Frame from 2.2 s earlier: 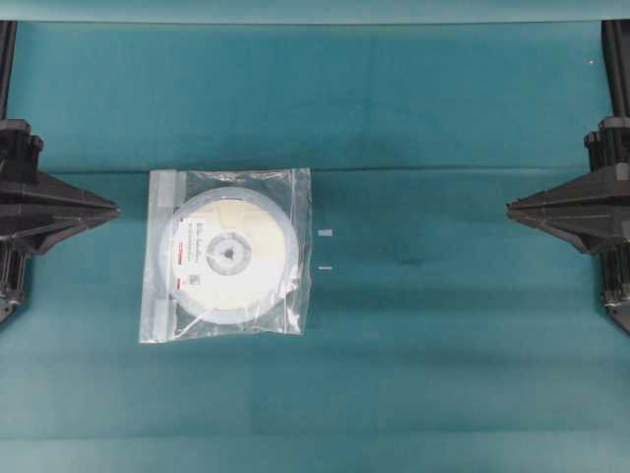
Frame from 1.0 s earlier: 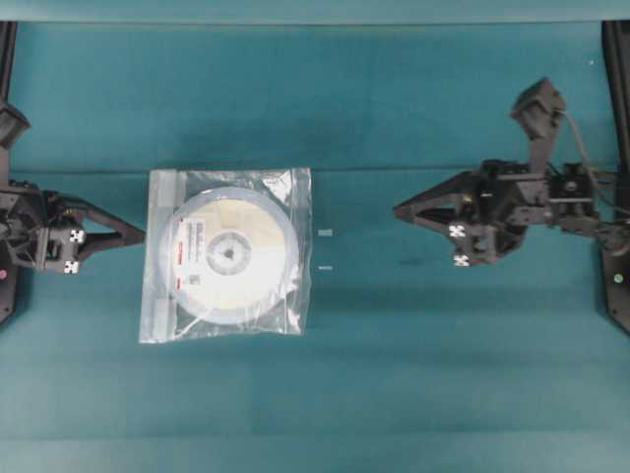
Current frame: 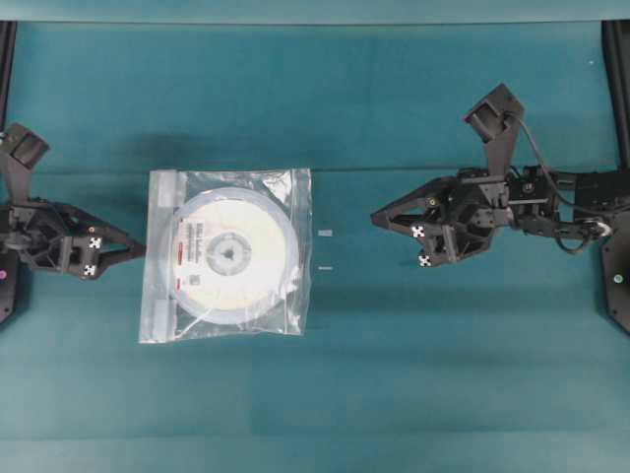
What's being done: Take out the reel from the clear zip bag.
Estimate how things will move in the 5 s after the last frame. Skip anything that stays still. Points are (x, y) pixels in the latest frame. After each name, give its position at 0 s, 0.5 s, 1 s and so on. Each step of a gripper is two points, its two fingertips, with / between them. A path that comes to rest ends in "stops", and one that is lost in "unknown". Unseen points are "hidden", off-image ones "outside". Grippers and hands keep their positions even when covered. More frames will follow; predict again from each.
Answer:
left gripper: (146, 248)/(146, 252) (155, 254)/(155, 258) (164, 252)/(164, 255) stops
right gripper: (370, 216)/(371, 221) (370, 216)/(371, 221) (371, 217)/(372, 222) (374, 219)/(374, 224) (377, 226)/(378, 231) (356, 239)/(357, 243) (313, 245)/(314, 249) (291, 245)/(292, 249) (283, 244)/(284, 248) (278, 244)/(279, 248) (273, 244)/(274, 247)

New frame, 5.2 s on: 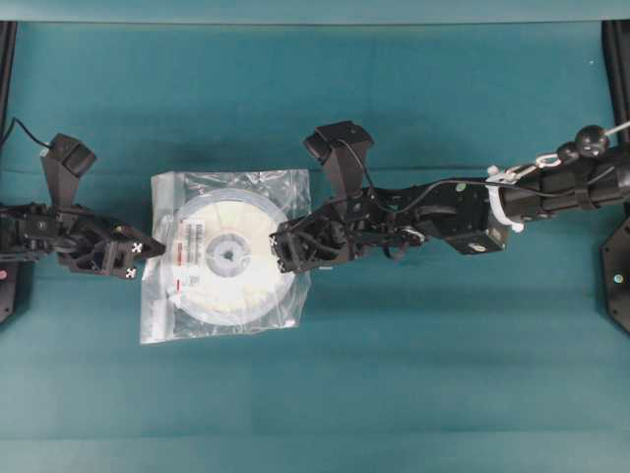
white component reel: (227, 257) (227, 260) (228, 263) (237, 266) (260, 268) (294, 266) (323, 266) (346, 265) (371, 262) (387, 260) (399, 260)
right gripper: (271, 243)/(272, 247) (269, 244)/(270, 248) (270, 245)/(271, 249) (282, 247)/(283, 250) (307, 247)/(308, 251) (344, 244)/(345, 248) (375, 243)/(376, 247) (400, 243)/(401, 247) (426, 243)/(427, 247) (443, 244)/(444, 248) (454, 245)/(455, 248)

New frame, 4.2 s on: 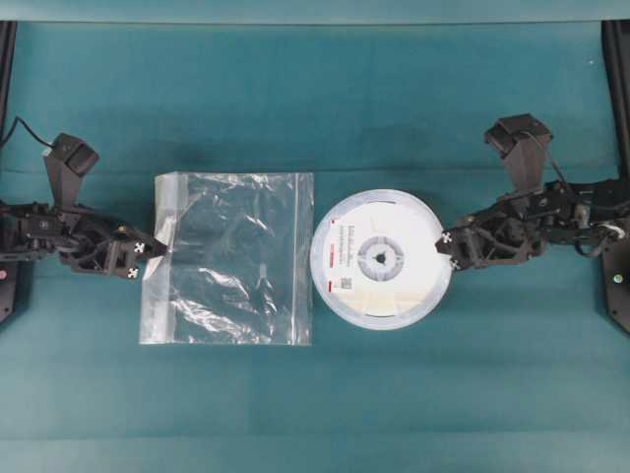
white component reel: (381, 260) (392, 260) (403, 260) (411, 261) (407, 265) stops
left gripper: (168, 247)/(168, 251) (168, 247)/(168, 251) (168, 247)/(168, 251) (169, 247)/(169, 251) (169, 247)/(169, 251) (171, 248)/(170, 252) (175, 251)/(174, 255) (135, 230)/(138, 245) (99, 202)/(108, 240) (97, 202)/(100, 250) (98, 197)/(99, 249)
right gripper: (436, 243)/(437, 247) (448, 244)/(449, 248) (459, 245)/(460, 249) (466, 247)/(467, 252) (452, 256)/(453, 261) (447, 255)/(449, 260) (445, 251)/(447, 257) (440, 242)/(442, 248) (435, 229)/(431, 246) (444, 213)/(431, 252) (462, 193)/(454, 239)

